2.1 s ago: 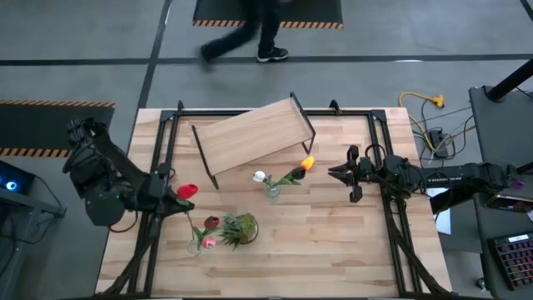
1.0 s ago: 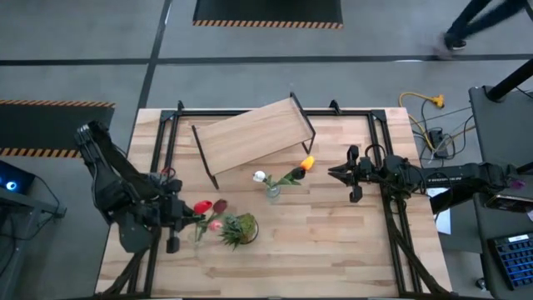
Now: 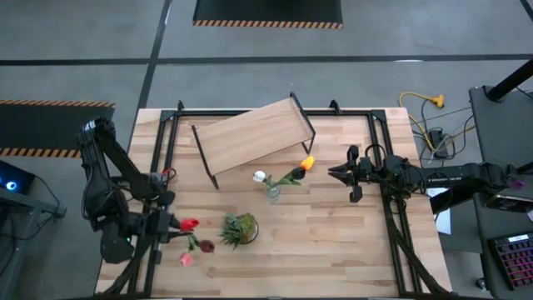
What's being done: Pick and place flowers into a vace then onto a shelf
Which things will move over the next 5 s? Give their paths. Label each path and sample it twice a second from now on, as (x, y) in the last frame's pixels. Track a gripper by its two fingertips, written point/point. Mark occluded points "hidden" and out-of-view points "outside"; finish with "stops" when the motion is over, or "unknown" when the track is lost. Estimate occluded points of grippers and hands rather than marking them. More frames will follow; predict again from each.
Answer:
red tulip: (190, 228) (198, 227) stops
robot's left gripper: (193, 232)/(193, 233) (185, 222)/(182, 235) (183, 190)/(181, 204) (190, 180)/(187, 194) (199, 168)/(198, 181) (202, 176)/(200, 188) stops
robot's right gripper: (328, 172)/(328, 170) (328, 172)/(328, 170) (328, 172)/(328, 170) (328, 172)/(328, 170) (328, 170)/(328, 168) (328, 170)/(328, 167) (322, 183)/(322, 172) (319, 197)/(317, 183) (301, 199)/(301, 184) (284, 199)/(285, 185) (273, 194)/(276, 178)

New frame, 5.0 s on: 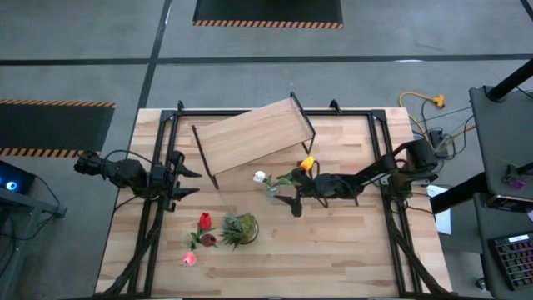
ribbed clear glass vase: (272, 193) (272, 193) (273, 192) (273, 184) (274, 175) (276, 156) (282, 122) stops
white tulip: (264, 180) (264, 179) (264, 178) (265, 170) (265, 161) (269, 139) (276, 97) stops
yellow tulip: (298, 170) (298, 171) (297, 170) (300, 163) (304, 155) (307, 137) (309, 106) (307, 105) stops
black tulip: (291, 177) (291, 176) (290, 175) (292, 168) (295, 159) (298, 139) (301, 102) (299, 100) stops
robot's right gripper: (273, 194)/(276, 178) (268, 194)/(271, 180) (268, 189)/(270, 180) (269, 187)/(270, 182) (267, 183)/(268, 177) (276, 140)/(278, 135) (279, 113)/(282, 109) (279, 108)/(282, 104) (278, 110)/(282, 104) (278, 112)/(283, 104) (287, 123)/(293, 111)

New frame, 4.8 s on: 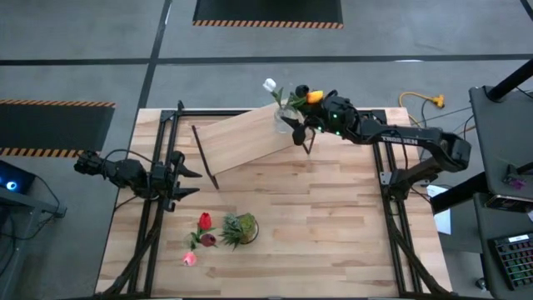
robot's left gripper: (203, 179)/(201, 190) (203, 179)/(201, 191) (203, 179)/(201, 191) (203, 178)/(201, 189) (203, 175)/(199, 193) (201, 176)/(198, 193) (188, 191)/(190, 205) (175, 205)/(177, 220) (166, 223)/(166, 239) (181, 227)/(178, 245) (188, 235)/(185, 254)
robot's right gripper: (281, 116)/(287, 106) (300, 155)/(303, 143) (327, 170)/(328, 159) (335, 172)/(336, 161) stops

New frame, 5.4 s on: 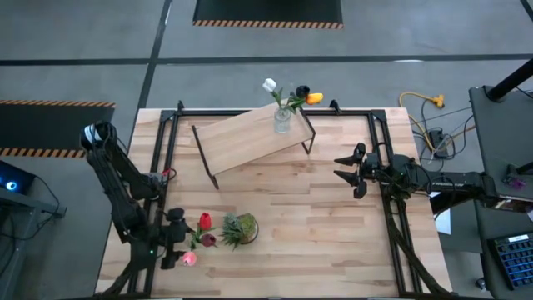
red tulip: (202, 227) (202, 227) (187, 217) (171, 207) (173, 173) (187, 124) (202, 96) (222, 90) (220, 91) stops
pink tulip: (190, 254) (190, 254) (182, 240) (173, 226) (183, 199) (204, 163) (222, 126) (234, 122) stops
maroon tulip: (204, 240) (204, 240) (192, 222) (180, 205) (191, 180) (216, 151) (236, 114) (248, 112) stops
smooth clear glass vase: (191, 241) (191, 241) (192, 237) (193, 232) (203, 200) (219, 149) (227, 133) (232, 136) stops
robot's left gripper: (196, 236)/(193, 254) (198, 238)/(195, 255) (200, 238)/(198, 251) (203, 236)/(201, 246) (210, 199)/(211, 210) (223, 142)/(228, 151) (228, 120)/(234, 127) (231, 120)/(237, 126) (232, 119)/(238, 124) (231, 119)/(238, 125) (225, 117)/(236, 128)

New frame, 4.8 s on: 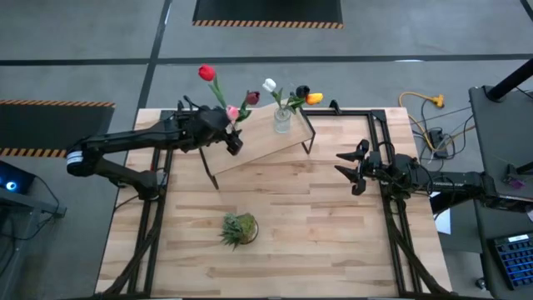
robot's left gripper: (230, 119)/(239, 128) (212, 118)/(224, 130) (212, 148)/(214, 156) (210, 174)/(210, 175) (204, 178)/(204, 178) (207, 182)/(207, 182) stops
robot's right gripper: (334, 166)/(336, 156) (334, 166)/(336, 156) (334, 166)/(335, 157) (333, 167)/(335, 157) (333, 168)/(335, 158) (334, 180)/(333, 170) (336, 187)/(333, 177) (337, 182)/(336, 171) stops

